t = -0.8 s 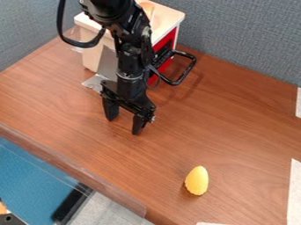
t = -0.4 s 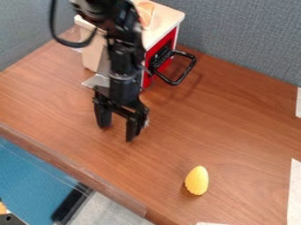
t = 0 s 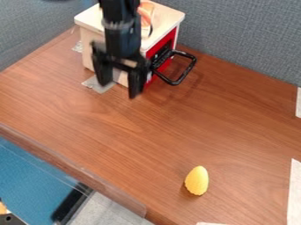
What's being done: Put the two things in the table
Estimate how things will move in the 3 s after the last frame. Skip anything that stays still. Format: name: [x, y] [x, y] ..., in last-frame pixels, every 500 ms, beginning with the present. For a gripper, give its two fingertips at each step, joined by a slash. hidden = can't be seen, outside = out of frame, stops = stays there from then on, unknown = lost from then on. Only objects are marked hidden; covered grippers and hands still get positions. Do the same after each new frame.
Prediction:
salmon sushi toy: [144, 15] [144, 15] [144, 15] [144, 15] [145, 15] [166, 39] [202, 79]
black robot gripper: [104, 84]/[134, 97] outside outside [128, 4]/[158, 9] [134, 10]/[159, 18] [157, 34]/[179, 44] [194, 72]/[216, 86]

